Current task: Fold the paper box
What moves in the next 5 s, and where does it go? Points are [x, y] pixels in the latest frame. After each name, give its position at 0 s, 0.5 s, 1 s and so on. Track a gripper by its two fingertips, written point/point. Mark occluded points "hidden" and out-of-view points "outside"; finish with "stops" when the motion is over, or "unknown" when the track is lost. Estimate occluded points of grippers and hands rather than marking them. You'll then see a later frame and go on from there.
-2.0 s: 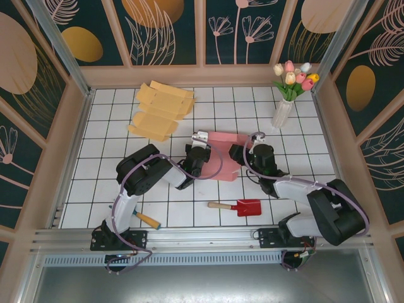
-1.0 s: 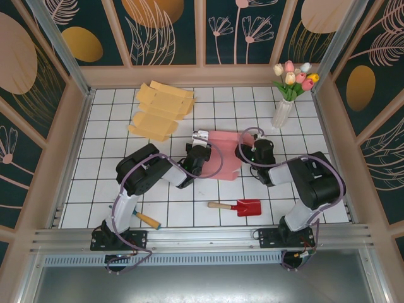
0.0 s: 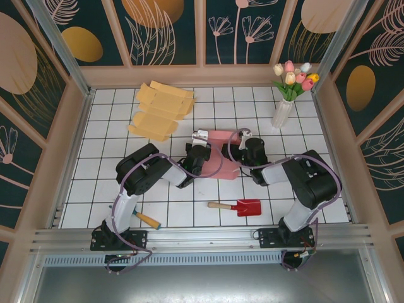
robot's right gripper: [224, 145]/[230, 146] [227, 143]/[235, 144] [245, 131]/[257, 131] [262, 138]/[272, 128] [256, 146]/[261, 133] [253, 143]/[258, 131] [256, 133]/[260, 120] [252, 139]/[256, 126] [244, 143]/[246, 130] [236, 147]/[238, 136] [234, 150]/[237, 138]

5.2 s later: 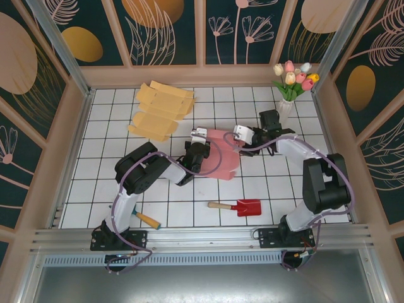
robot's right gripper: [240, 149]/[243, 136] [249, 149]/[252, 136] [250, 141]/[252, 131] [246, 145]/[247, 136] [242, 145]/[243, 139] [239, 147]/[241, 140] [237, 146]/[239, 140] [235, 144]/[237, 139] [232, 145]/[235, 141] [231, 147]/[236, 140] [235, 150]/[239, 141]

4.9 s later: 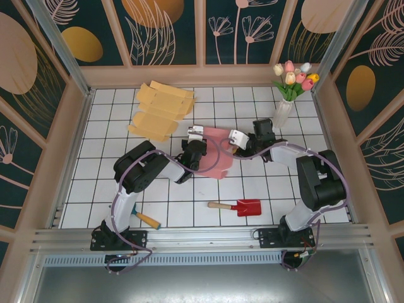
pink paper box: [213, 152] [214, 152] [216, 151] [214, 151] [214, 151] [214, 150] [217, 150] [215, 153] [216, 153] [221, 150] [220, 149]
robot's left gripper: [195, 132]/[197, 132] [198, 132]/[199, 132] [198, 132]/[199, 132] [196, 132]/[197, 132] [196, 130]/[197, 130] [201, 128]/[202, 128] [203, 129]/[205, 129] [203, 130]/[204, 130] [200, 133]/[202, 133] [199, 135]/[200, 135] [197, 134]/[198, 134]
robot's right gripper: [234, 151]/[238, 141] [237, 150]/[240, 139] [235, 146]/[237, 140] [230, 146]/[233, 141] [229, 146]/[233, 142] [234, 145]/[237, 142] [238, 143]/[241, 142] [236, 147]/[238, 145] [231, 142]/[235, 140] [239, 133]/[240, 133] [233, 133]/[236, 133]

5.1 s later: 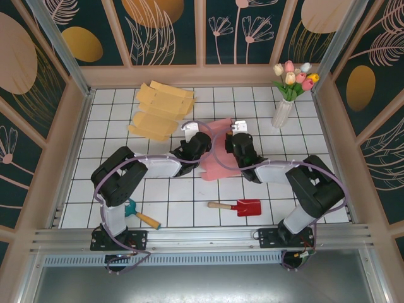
pink paper box: [219, 150] [219, 153] [221, 154] [221, 154] [221, 154] [222, 153] [217, 155] [208, 158] [198, 155] [192, 152] [191, 147]
robot's left gripper: [197, 135]/[198, 134] [198, 137]/[199, 137] [201, 137]/[202, 137] [200, 137]/[201, 136] [201, 136]/[202, 136] [200, 136]/[201, 136] [196, 137]/[197, 137] [194, 133]/[195, 134] [193, 122]/[194, 123] [192, 129]/[192, 131] [195, 134]/[195, 135]
robot's right gripper: [230, 133]/[236, 132] [229, 131]/[235, 130] [238, 128]/[239, 128] [232, 137]/[239, 136] [240, 140]/[241, 140] [235, 138]/[243, 137] [235, 139]/[244, 137] [241, 137]/[251, 136] [251, 138]/[261, 137] [255, 139]/[266, 138] [255, 139]/[266, 139]

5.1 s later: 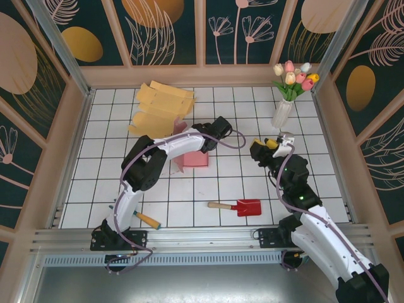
pink paper box: [191, 146] [195, 141] [196, 142] [195, 142] [195, 142] [193, 136] [192, 136] [192, 142] [193, 146] [194, 151] [194, 153]
robot's left gripper: [195, 133]/[196, 134] [197, 123]/[198, 129] [194, 100]/[203, 108] [169, 123]/[185, 125] [170, 126]/[183, 125] [183, 117]/[183, 117] [186, 115]/[186, 115] [181, 131]/[181, 132] [184, 136]/[185, 137] [185, 139]/[185, 140] [186, 141]/[186, 142]
robot's right gripper: [255, 139]/[265, 139] [254, 140]/[265, 140] [255, 140]/[266, 140] [253, 141]/[265, 141] [252, 142]/[264, 141] [246, 144]/[258, 142] [228, 129]/[238, 118] [220, 134]/[224, 118] [212, 140]/[213, 124] [215, 141]/[215, 125] [210, 146]/[209, 131]

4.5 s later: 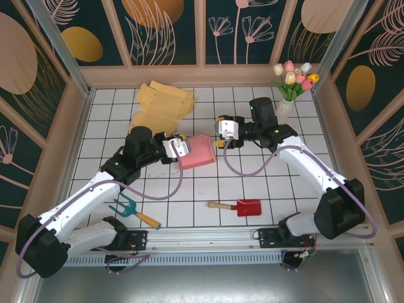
pink paper box: [194, 151] [194, 153] [194, 156] [197, 158] [207, 151] [215, 146] [212, 146] [211, 148] [210, 150] stops
robot's left gripper: [185, 139]/[186, 140] [186, 142]/[186, 142] [188, 145]/[188, 146] [189, 146]/[189, 147] [190, 142]/[192, 148] [166, 95]/[180, 100] [174, 110]/[186, 106] [189, 120]/[199, 115] [191, 125]/[204, 120] [180, 132]/[198, 121] [192, 138]/[208, 125]
robot's right gripper: [215, 141]/[215, 125] [210, 146]/[209, 131] [207, 148]/[205, 135] [204, 147]/[204, 144] [212, 146]/[212, 145] [233, 141]/[233, 140] [231, 139]/[231, 139] [229, 140]/[229, 139] stops

